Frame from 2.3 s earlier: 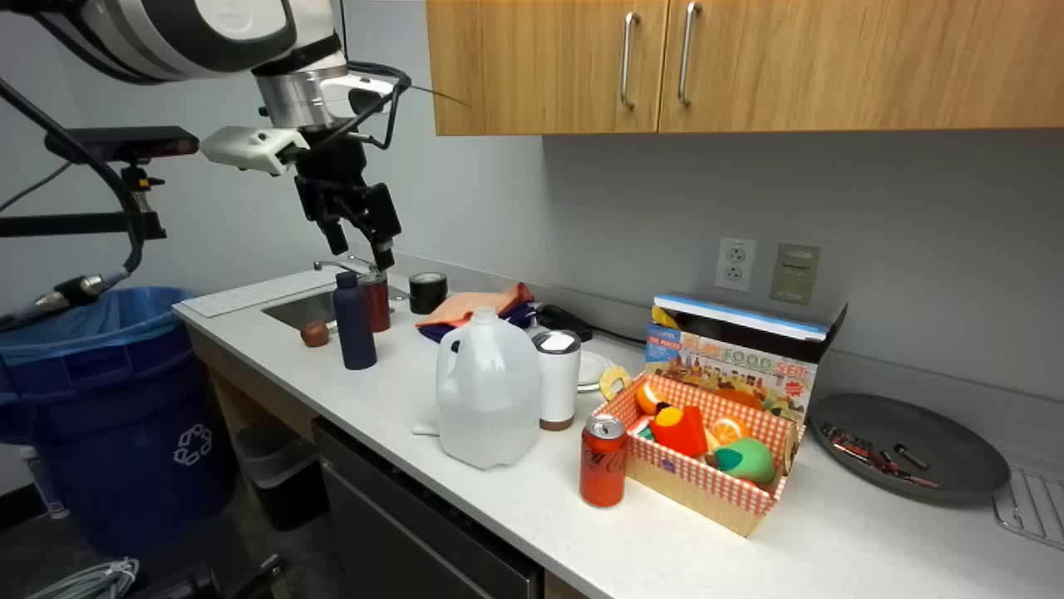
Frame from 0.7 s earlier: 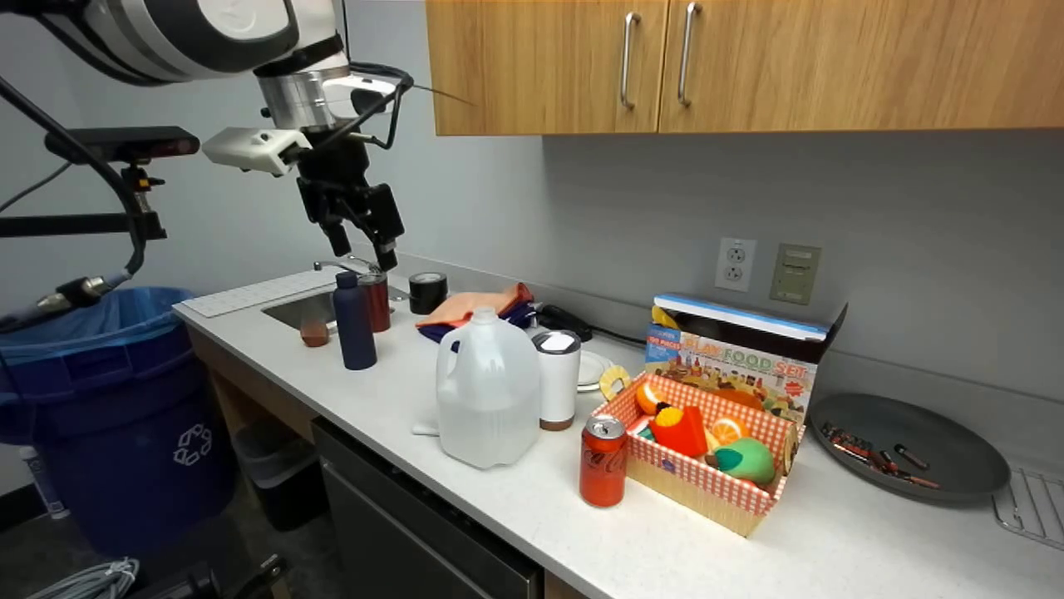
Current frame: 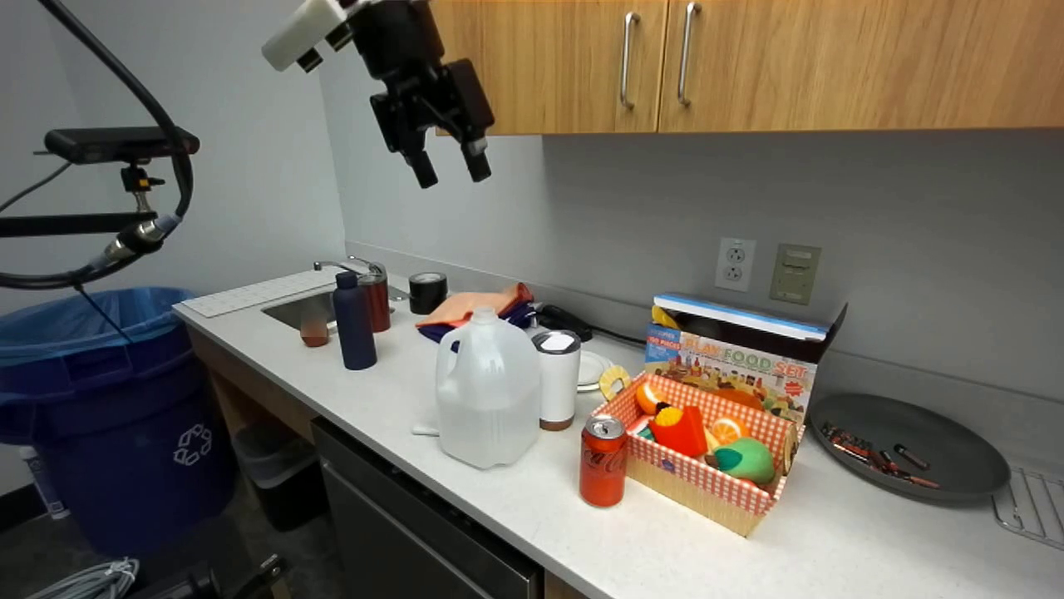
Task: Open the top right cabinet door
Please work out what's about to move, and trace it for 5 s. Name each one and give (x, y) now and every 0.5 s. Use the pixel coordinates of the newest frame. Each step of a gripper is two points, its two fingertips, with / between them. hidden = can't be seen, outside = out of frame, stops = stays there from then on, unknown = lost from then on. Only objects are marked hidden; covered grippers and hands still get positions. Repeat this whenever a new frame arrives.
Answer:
black robot gripper: (429, 183)/(481, 178) (484, 131)/(541, 103) (490, 131)/(547, 101) (564, 116)/(622, 81) (617, 89)/(677, 52) (655, 59)/(717, 18) (681, 53)/(739, 8) (689, 50)/(739, 4) (687, 48)/(711, 7) outside outside

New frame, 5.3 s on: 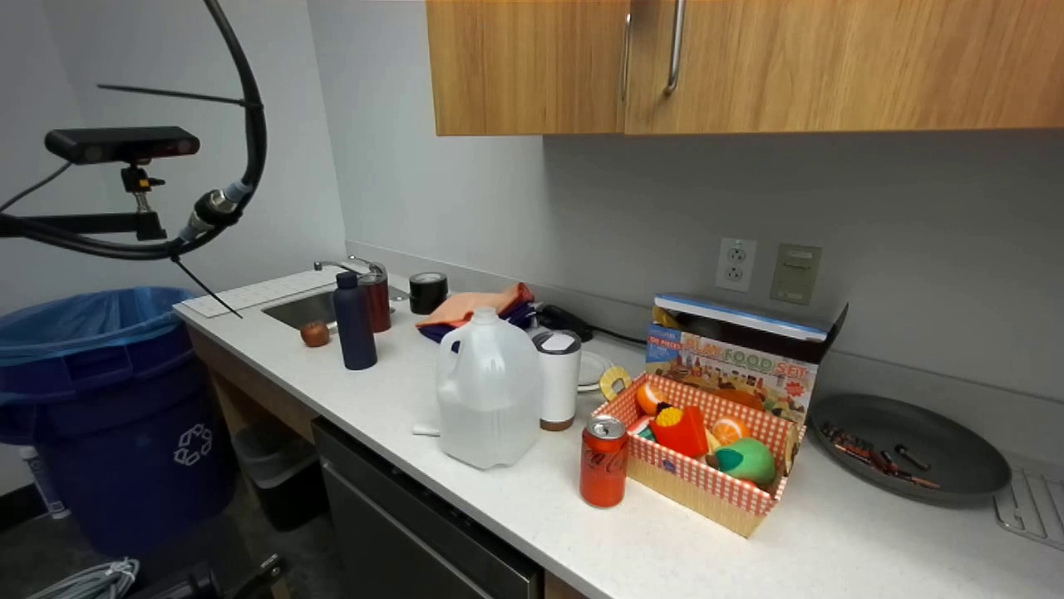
wooden cabinet door: (846, 65) (848, 65) (848, 65) (848, 65) (848, 65) (849, 65) (867, 65) (891, 65) (1017, 68) (1043, 78) (1054, 88)

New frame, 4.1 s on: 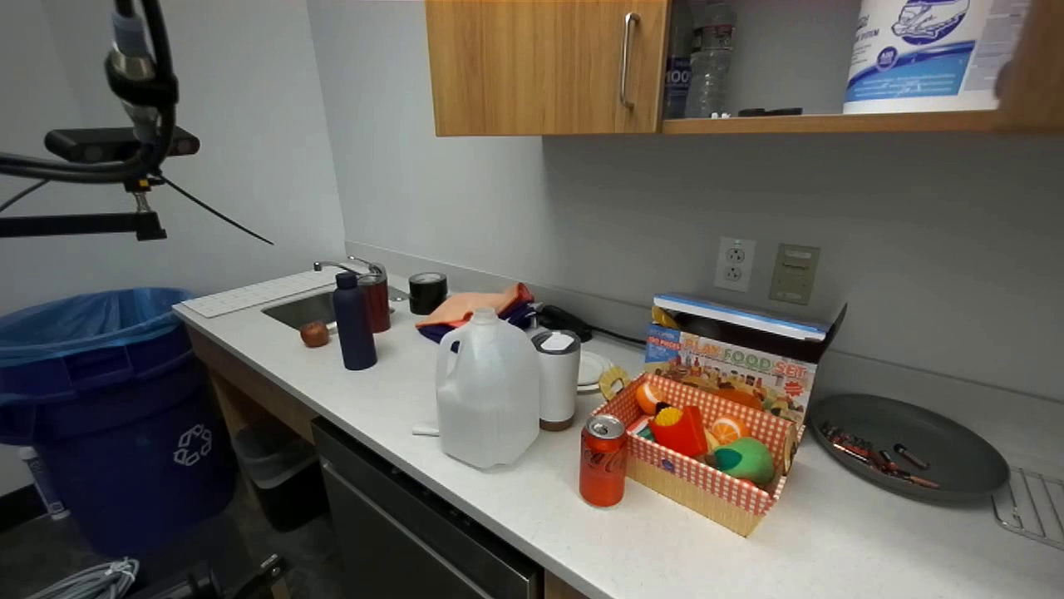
wooden cabinet door: (1034, 68) (1045, 79) (1056, 90) (1056, 90) hidden hidden hidden hidden hidden hidden hidden

